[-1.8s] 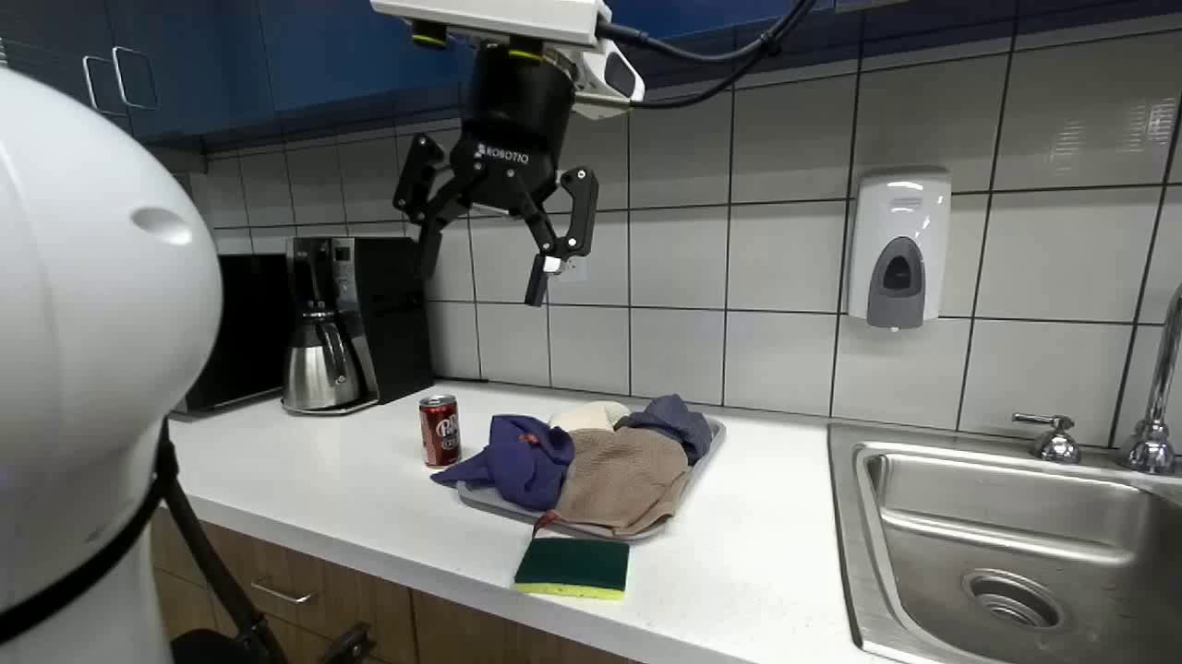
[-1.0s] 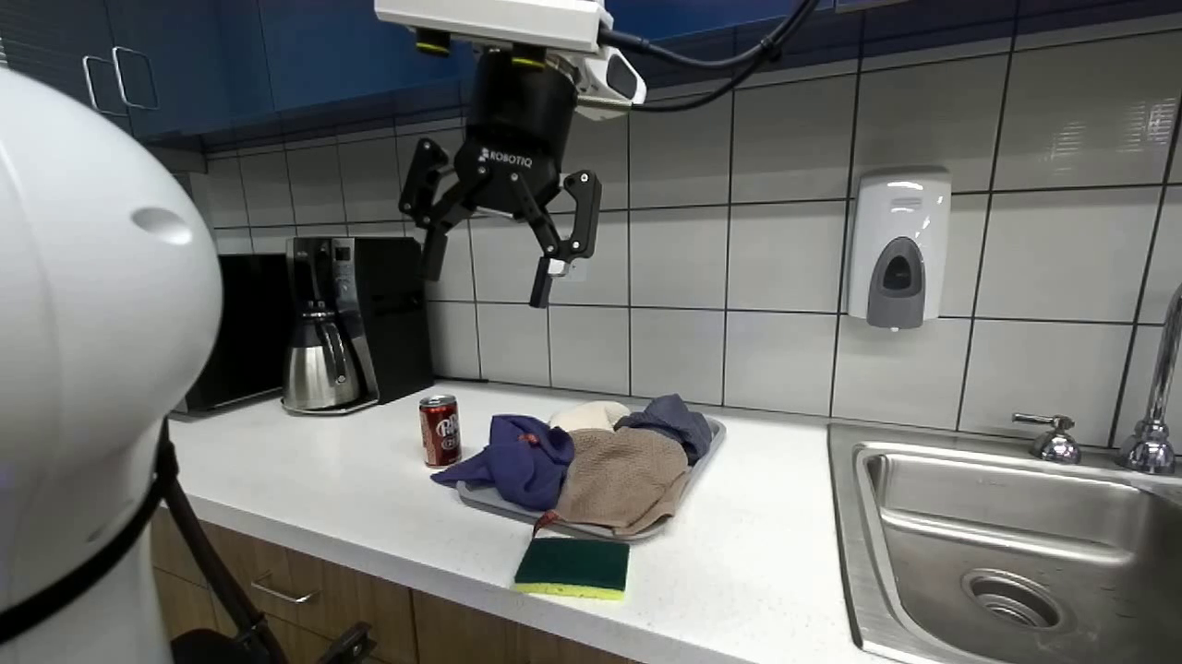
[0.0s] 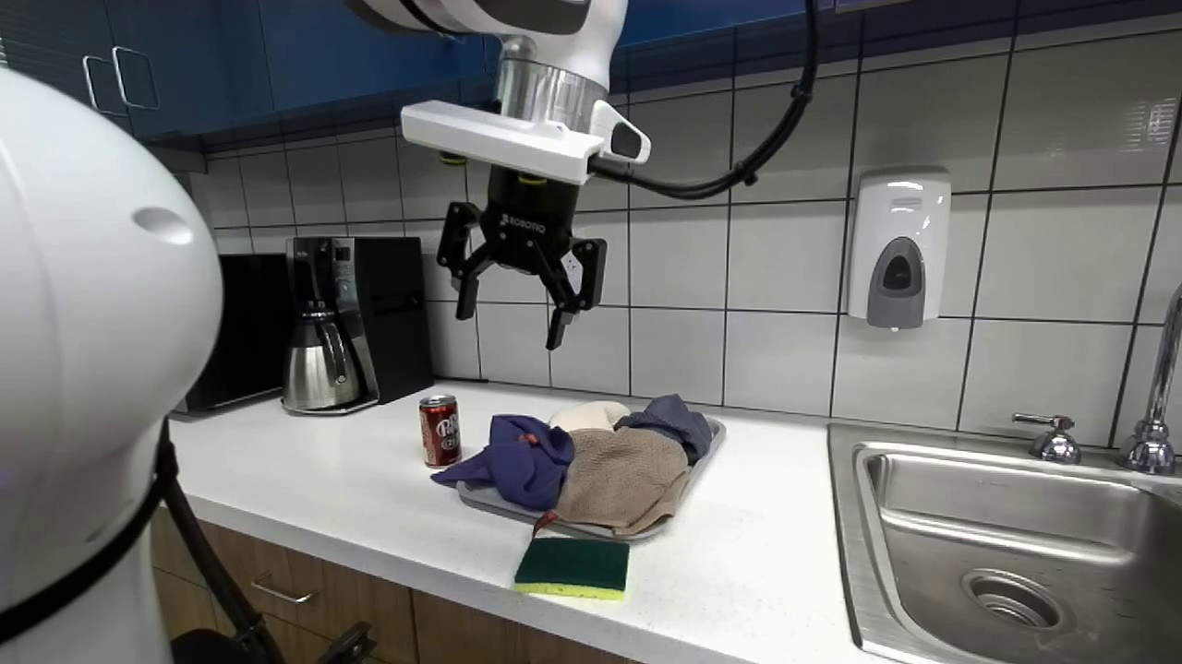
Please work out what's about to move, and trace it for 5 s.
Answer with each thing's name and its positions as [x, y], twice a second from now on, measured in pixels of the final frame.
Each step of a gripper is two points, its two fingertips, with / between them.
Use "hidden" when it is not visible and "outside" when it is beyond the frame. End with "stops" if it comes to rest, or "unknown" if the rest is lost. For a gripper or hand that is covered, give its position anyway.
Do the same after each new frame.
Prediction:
gripper: [553, 347]/[470, 322] [560, 371]/[483, 347] [554, 390]/[483, 371] [559, 402]/[491, 388] [557, 408]/[493, 396] [552, 418]/[493, 406] [554, 424]/[499, 412] [555, 445]/[499, 432] [555, 451]/[500, 439] [555, 450]/[501, 439] [554, 461]/[501, 449]

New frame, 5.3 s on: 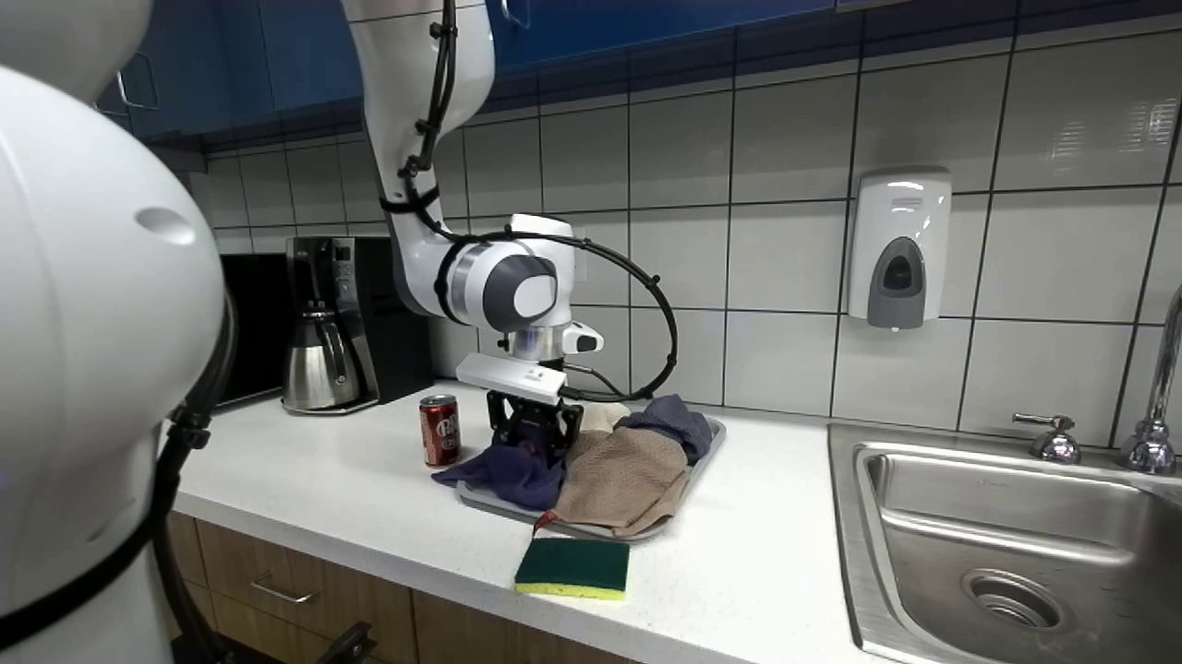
purple cloth: [512, 467] [513, 464] [514, 460] [516, 445] [519, 420] [520, 401] [510, 380] [490, 364] [455, 353] [421, 342] [388, 343]
gripper: [552, 466]/[513, 457] [544, 464]/[537, 462] [542, 447]/[538, 446] [538, 421]/[535, 420] [535, 396]/[532, 395] [532, 376]/[528, 375] [522, 354]/[518, 354] [505, 332]/[501, 332] [462, 322]/[458, 322] [422, 302]/[418, 302] [387, 298]/[383, 298]

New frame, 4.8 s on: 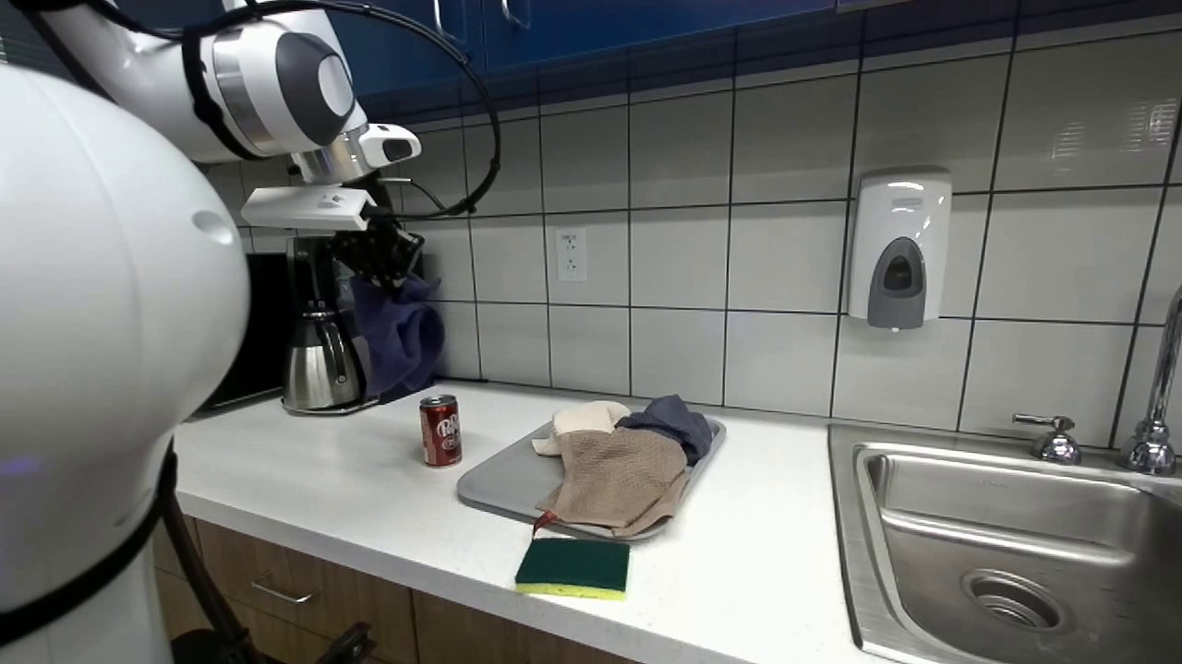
purple cloth: [397, 338] [375, 351] [350, 368] [337, 390] [326, 420] [315, 446] [311, 459] stops
gripper: [400, 297]/[396, 297] [376, 313]/[373, 313] [349, 329]/[346, 330] [341, 351]/[337, 352] [336, 383]/[333, 383] [327, 410]/[323, 410] [328, 427]/[325, 427] [340, 428]/[320, 430] [373, 413]/[322, 417] [388, 387]/[334, 391] [398, 361]/[343, 366]

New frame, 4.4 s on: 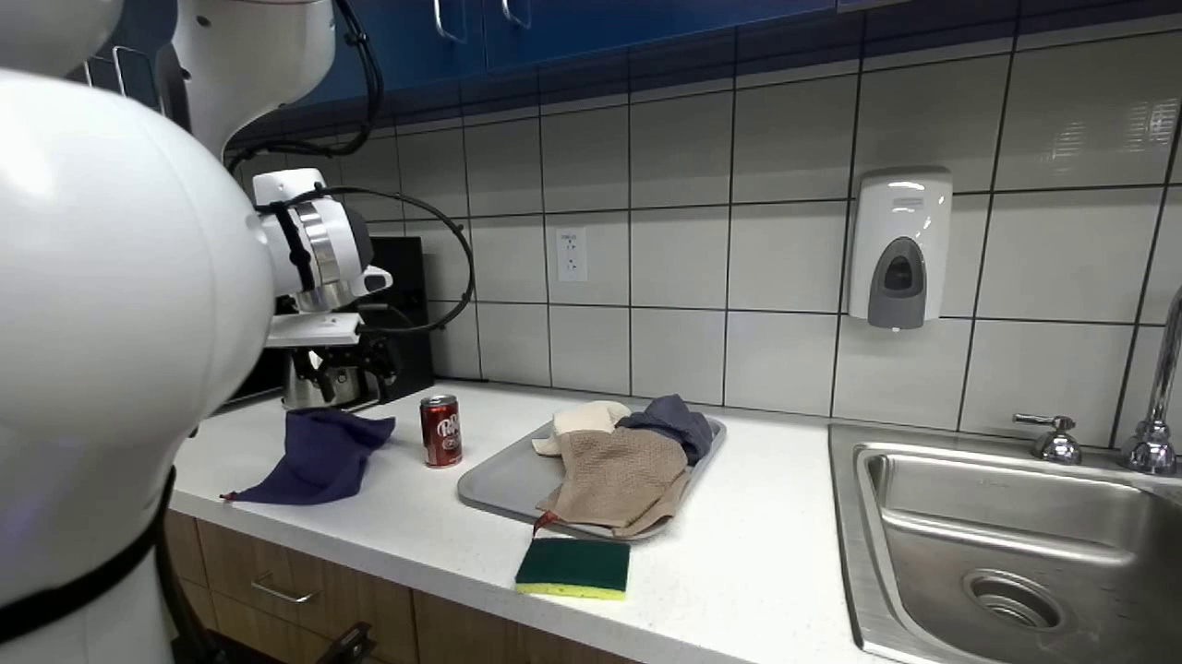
gripper: [387, 393]/[332, 398] [395, 365]/[340, 370] [417, 349]/[363, 354] [451, 338]/[397, 340] [499, 339]/[445, 339] [545, 352]/[490, 349] [575, 368]/[517, 363] [594, 389]/[534, 383] [624, 410]/[562, 405] [629, 424]/[570, 418] [632, 431]/[577, 423]

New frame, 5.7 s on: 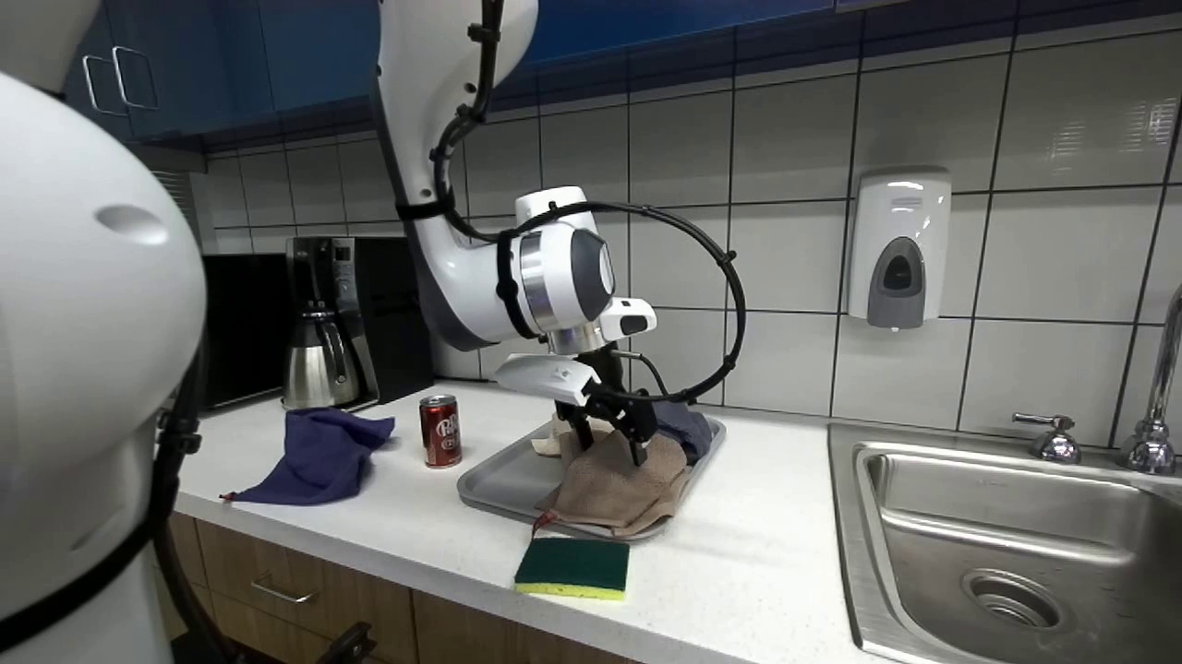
brown towel: [617, 481] [617, 482] [617, 484] [618, 485] [621, 482] [625, 477] [631, 464] [643, 445] [679, 423] [711, 412] [740, 417]
gripper: [639, 460]/[587, 448] [649, 479]/[597, 465] [644, 489]/[605, 478] [631, 489]/[621, 486] [630, 483]/[625, 482] [639, 457]/[634, 456] [647, 420]/[642, 418] [653, 382]/[648, 381] [672, 355]/[666, 354] [700, 339]/[695, 338] [736, 344]/[730, 343]

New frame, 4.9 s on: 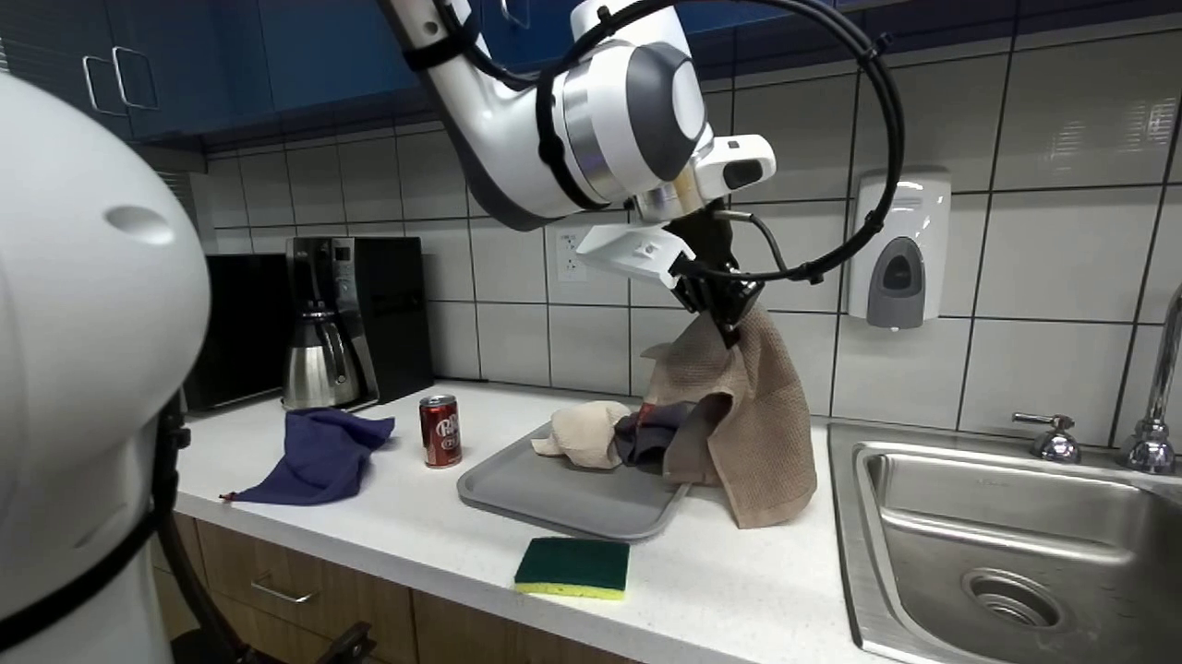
brown towel: [735, 415] [770, 429] [800, 443] [799, 460] [792, 474] [790, 494] [787, 514] [787, 530] [793, 538] stops
gripper: [731, 343]/[725, 342] [766, 355]/[760, 353] [788, 369]/[782, 367] [784, 390]/[777, 388] [771, 417]/[765, 415] [765, 455]/[759, 452] [761, 484]/[755, 481] [760, 506]/[754, 503] [774, 527]/[768, 524] [791, 534]/[759, 517] [817, 512]/[753, 481]

